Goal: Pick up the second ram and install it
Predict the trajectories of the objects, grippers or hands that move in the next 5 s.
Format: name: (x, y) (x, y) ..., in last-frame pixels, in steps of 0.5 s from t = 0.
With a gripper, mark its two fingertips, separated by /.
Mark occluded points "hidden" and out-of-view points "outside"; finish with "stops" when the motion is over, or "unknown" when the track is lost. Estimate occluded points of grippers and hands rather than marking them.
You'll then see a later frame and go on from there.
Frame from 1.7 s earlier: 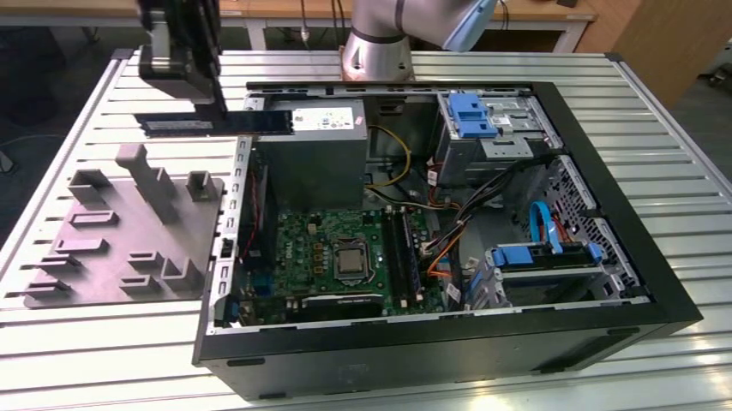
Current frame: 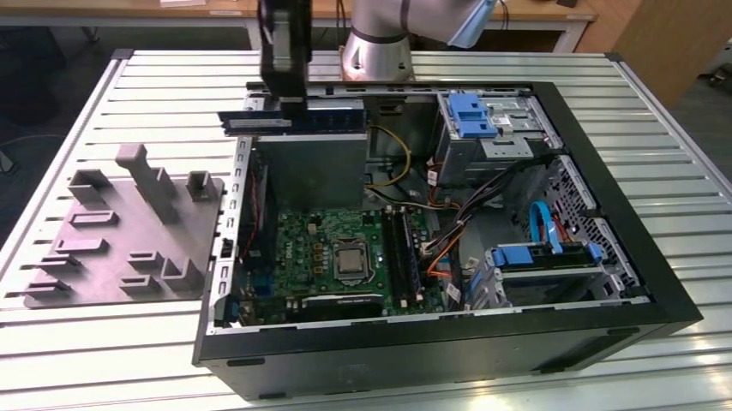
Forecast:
blue RAM stick: (293, 122) (317, 121) (340, 121) (361, 121) (368, 121) (370, 125) (369, 132) (369, 140) (368, 147) (368, 153) (367, 158)
gripper: (295, 130)/(295, 131) (318, 129)/(318, 130) (341, 128)/(341, 129) (362, 127)/(362, 128) (369, 126)/(369, 128) (369, 131)/(369, 132) (369, 138)/(369, 139) (369, 146)/(369, 147) (368, 152)/(369, 153) (368, 159)/(368, 160) (368, 164)/(368, 165)

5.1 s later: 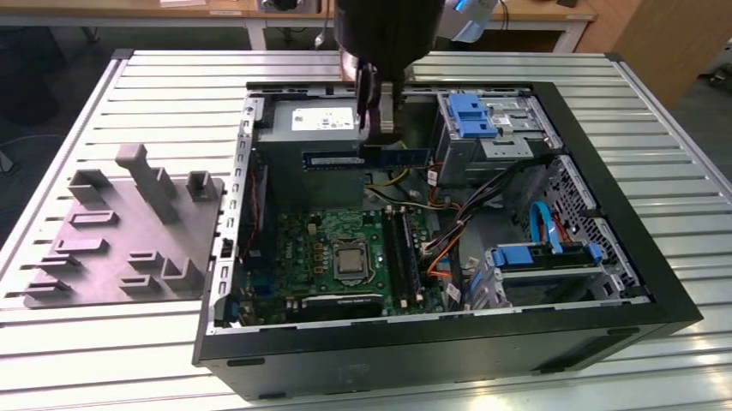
blue RAM stick: (367, 159) (367, 163) (367, 169) (366, 174) (366, 177) stops
gripper: (368, 165)/(368, 166) (368, 169)/(368, 170) (368, 174)/(368, 175) (369, 178)/(369, 179) (369, 183)/(369, 184) stops

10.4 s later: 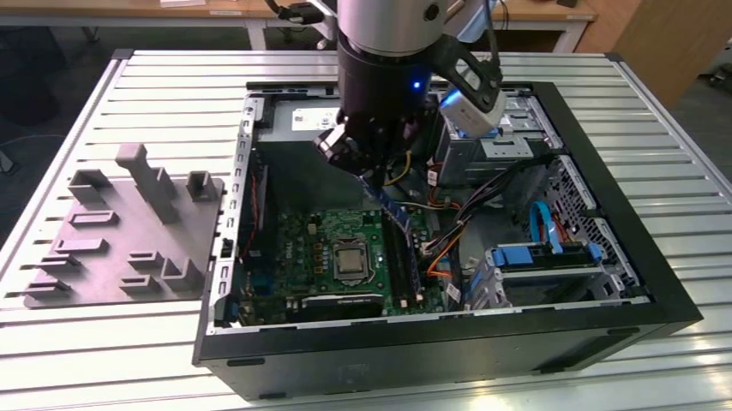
blue RAM stick: (374, 191) (375, 191) (375, 192) (376, 193) (376, 194) (377, 195) (377, 196) (377, 198) (378, 202) (378, 206) (382, 209)
gripper: (376, 192)/(375, 192) (376, 192)/(375, 193) (377, 193)/(376, 193) (377, 194)/(376, 194) (378, 195)/(377, 195) (379, 196)/(377, 196) (379, 197)/(378, 197) (379, 199)/(378, 199) (379, 203)/(378, 203) (380, 207)/(379, 207) (382, 210)/(381, 210)

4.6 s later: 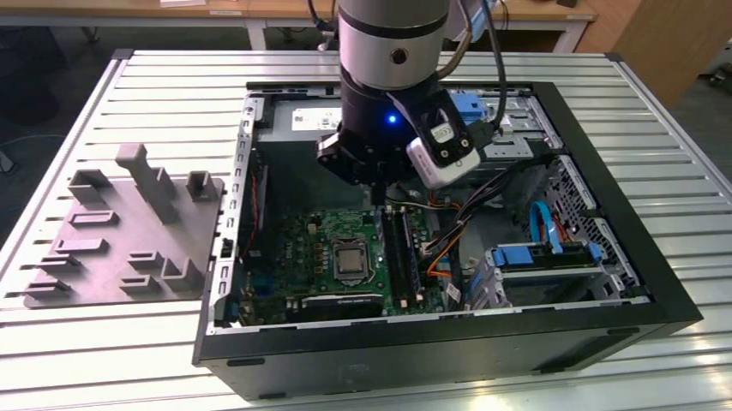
blue RAM stick: (379, 207) (382, 210) (385, 212) (388, 216) (390, 219) (392, 221) (394, 222) (394, 223) (395, 226) stops
gripper: (381, 207)/(379, 207) (384, 210)/(383, 210) (387, 213)/(386, 213) (390, 216)/(389, 217) (391, 219)/(390, 219) (392, 221)/(391, 221) (395, 222)/(394, 222) (395, 224)/(394, 224) (396, 227)/(395, 227) (399, 230)/(398, 230) (400, 232)/(399, 232)

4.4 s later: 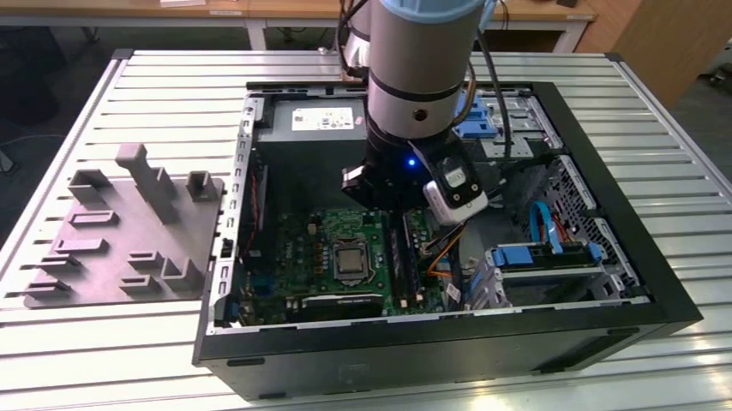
blue RAM stick: (396, 228) (396, 230) (397, 232) (398, 233) (398, 236) (398, 237) stops
gripper: (398, 229)/(397, 229) (400, 232)/(399, 232) (400, 233)/(399, 233) (400, 234)/(399, 234) (400, 236)/(398, 236) (399, 239)/(398, 239) (399, 240)/(397, 240) stops

